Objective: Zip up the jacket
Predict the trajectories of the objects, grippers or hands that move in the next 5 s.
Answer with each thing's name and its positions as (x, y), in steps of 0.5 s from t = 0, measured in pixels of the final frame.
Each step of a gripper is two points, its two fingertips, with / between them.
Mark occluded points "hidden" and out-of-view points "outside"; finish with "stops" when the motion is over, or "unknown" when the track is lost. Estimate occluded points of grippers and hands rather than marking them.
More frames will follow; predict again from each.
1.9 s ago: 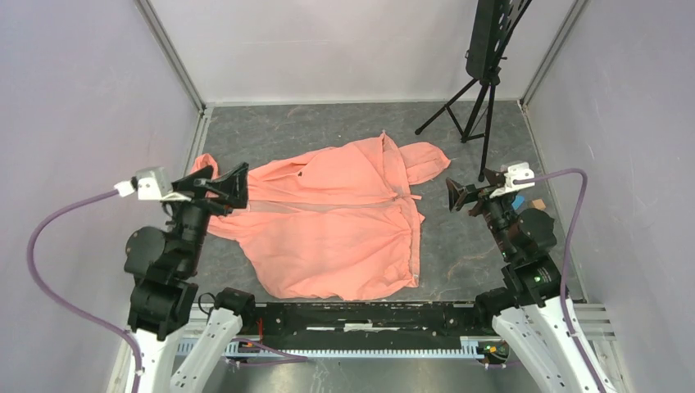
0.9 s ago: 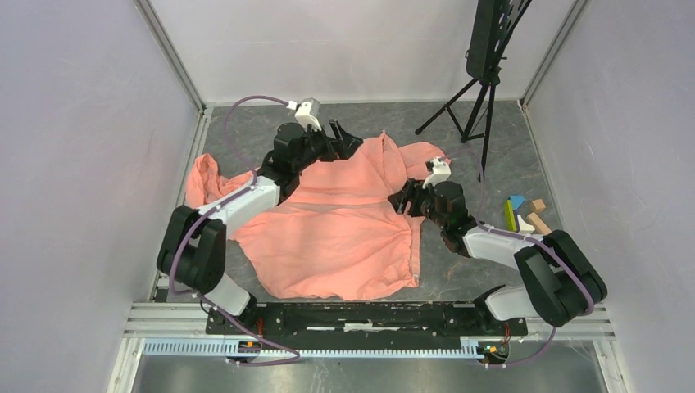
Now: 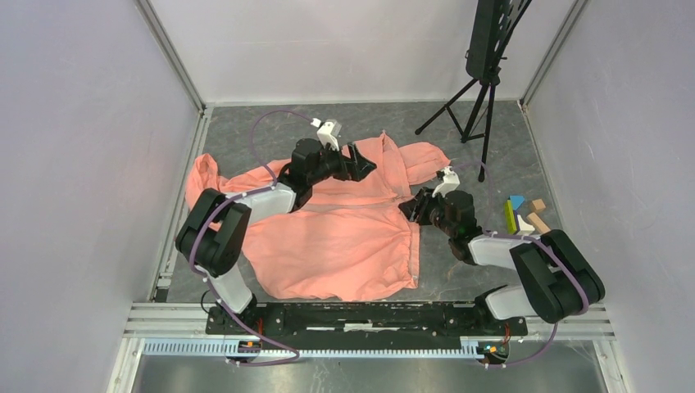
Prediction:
robot's left gripper: (356, 161)/(375, 165) (349, 176)/(369, 178) (346, 200)/(363, 199) (349, 201)/(366, 201) (372, 190)/(383, 194) (385, 200)/(389, 206) (383, 210)/(386, 213) (381, 208)/(383, 210) (383, 211)/(384, 212) (383, 212)/(383, 212) (376, 220)/(376, 220)
robot's right gripper: (400, 205)/(409, 205) (396, 211)/(402, 212) (394, 205)/(397, 205) (394, 206)/(394, 206) (385, 204)/(385, 204) (385, 208)/(385, 208) (388, 207)/(388, 207) (388, 206)/(388, 206) (389, 206)/(389, 206) (389, 207)/(389, 207) (386, 206)/(400, 201)

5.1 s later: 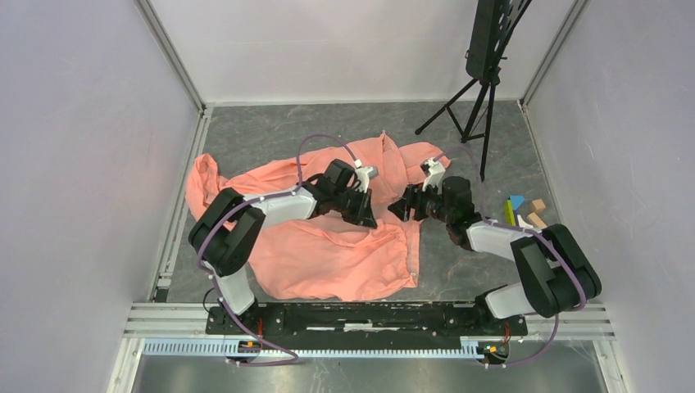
robot's right gripper: (390, 206)/(404, 202) (392, 194)/(401, 188) (391, 204)/(401, 192) (393, 199)/(398, 194) (397, 194)/(397, 194) (393, 198)/(393, 198) (393, 198)/(394, 197) (395, 208)/(395, 208) stops

